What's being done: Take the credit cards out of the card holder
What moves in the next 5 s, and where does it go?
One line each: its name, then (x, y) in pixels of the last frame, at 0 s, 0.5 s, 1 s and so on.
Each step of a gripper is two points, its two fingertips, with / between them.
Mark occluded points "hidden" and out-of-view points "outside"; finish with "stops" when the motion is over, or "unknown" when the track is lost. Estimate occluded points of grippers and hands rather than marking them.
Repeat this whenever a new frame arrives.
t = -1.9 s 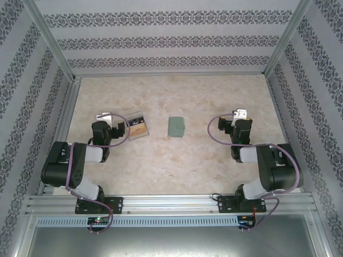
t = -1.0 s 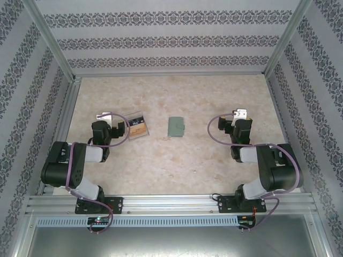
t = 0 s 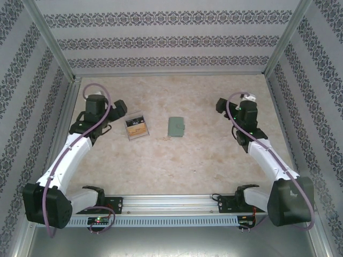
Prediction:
green card holder: (176, 127) (176, 127) (176, 127) (176, 127) (174, 130) (172, 134) (171, 138) (171, 140) stops
robot's left gripper: (104, 114)/(122, 106) (118, 126)/(136, 119) (117, 130)/(135, 123) (118, 132)/(136, 125) (121, 134)/(139, 127) (153, 134)/(153, 134) (166, 142)/(166, 142) (169, 141)/(169, 141) (169, 141)/(169, 141) (158, 135)/(160, 134) (148, 136)/(151, 135)
robot's right gripper: (222, 101)/(238, 108) (181, 116)/(196, 116) (175, 126)/(183, 124) (175, 126)/(180, 125) (178, 125)/(178, 125) (174, 135)/(175, 135) (171, 139)/(171, 139) (175, 137)/(175, 137) (175, 130)/(176, 131) (168, 136)/(175, 135) (171, 141)/(178, 139)

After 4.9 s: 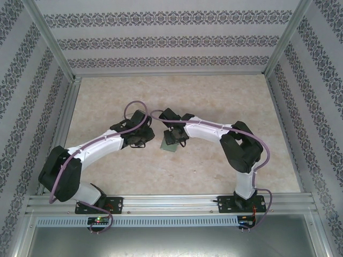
robot's left gripper: (149, 137)/(151, 135) (148, 137)/(151, 135) (160, 139)/(160, 139) (165, 141)/(165, 141) (164, 141)/(164, 141) (153, 140)/(160, 136) (142, 135)/(152, 130) (149, 139)/(157, 135) (156, 143)/(161, 141) (155, 146)/(158, 145) (153, 149)/(155, 148)
robot's right gripper: (170, 140)/(177, 138) (174, 138)/(174, 138) (173, 140)/(173, 140) (174, 140)/(174, 139) (175, 136)/(176, 136) (174, 134)/(175, 134) (171, 132)/(172, 132) (188, 139)/(189, 139) (185, 138)/(190, 138) (177, 137)/(187, 136) (174, 144)/(183, 143)

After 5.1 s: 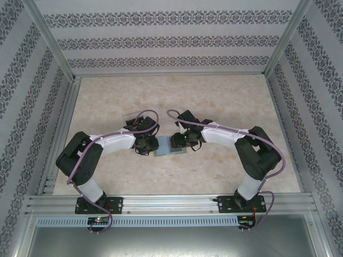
black credit card: (175, 143) (175, 143) (175, 143) (172, 143) (169, 143) (165, 144) (164, 144) (165, 144) (167, 144) (168, 143) (170, 143)
robot's right gripper: (174, 145)/(183, 144) (172, 145)/(180, 145) (174, 145)/(183, 144) (170, 145)/(179, 145) (164, 139)/(172, 140) (160, 140)/(167, 142) (165, 140)/(171, 141) (166, 142)/(171, 144) (167, 143)/(170, 144) (174, 142)/(174, 142) (174, 141)/(177, 142)

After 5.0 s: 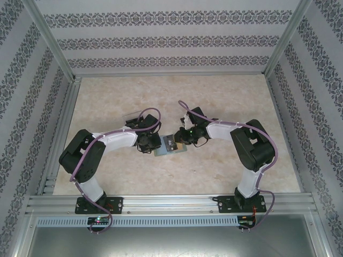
black credit card: (170, 143) (170, 143) (170, 143) (176, 139) (178, 128) (174, 117) (171, 111) (171, 112) (169, 112) hidden hidden
robot's left gripper: (157, 147)/(158, 147) (163, 144)/(164, 144) (164, 144)/(164, 144) (164, 144)/(164, 144) (161, 130)/(167, 126) (164, 117)/(169, 114) (165, 115)/(168, 112) (166, 114)/(167, 113) (164, 115)/(164, 115) (143, 116)/(143, 117) (137, 122)/(137, 122)
robot's right gripper: (174, 141)/(176, 142) (173, 142)/(176, 143) (173, 143)/(175, 143) (180, 138)/(180, 138) (182, 128)/(182, 129) (177, 115)/(177, 115) (174, 111)/(175, 111) (174, 113)/(174, 113) (172, 112)/(177, 119) (175, 115)/(184, 122) (175, 117)/(185, 123)

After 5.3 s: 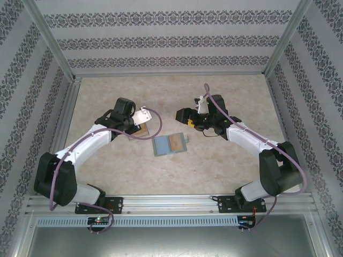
robot's left gripper: (137, 120)/(137, 120) (136, 120)/(136, 120) (135, 123)/(135, 123) (134, 124)/(135, 125) (133, 120)/(134, 122) (130, 118)/(132, 120) (129, 109)/(136, 119) (118, 102)/(138, 105) (132, 136)/(140, 134) (153, 150)/(156, 150) (156, 150)/(158, 150)
robot's right gripper: (175, 117)/(185, 123) (174, 117)/(185, 123) (174, 117)/(185, 123) (174, 117)/(185, 123) (174, 118)/(184, 124) (173, 119)/(184, 125) (173, 119)/(184, 125) (172, 130)/(182, 132) (174, 141)/(182, 141) (174, 144)/(182, 144) (173, 144)/(181, 144)

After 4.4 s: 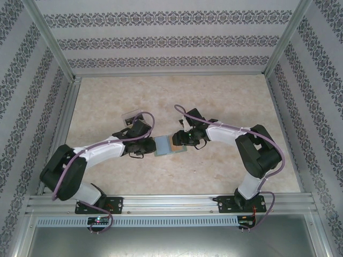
gold credit card: (176, 142) (176, 142) (177, 141) (176, 141) (173, 142) (169, 143) (169, 142) (171, 141) (172, 141) (176, 139) (182, 132)
robot's left gripper: (152, 148)/(154, 148) (156, 150)/(158, 150) (157, 150)/(159, 150) (154, 148)/(156, 148) (160, 146)/(162, 146) (161, 147)/(162, 147) (161, 147)/(162, 147) (161, 147)/(162, 147) (162, 147)/(163, 147) (162, 147)/(163, 147) (157, 142)/(163, 141)
robot's right gripper: (174, 143)/(183, 143) (173, 144)/(182, 144) (169, 141)/(177, 143) (164, 139)/(171, 141) (168, 141)/(173, 142) (169, 141)/(173, 142) (172, 141)/(172, 141) (176, 140)/(177, 140) (174, 141)/(175, 141) (180, 138)/(180, 138) (185, 131)/(185, 131)

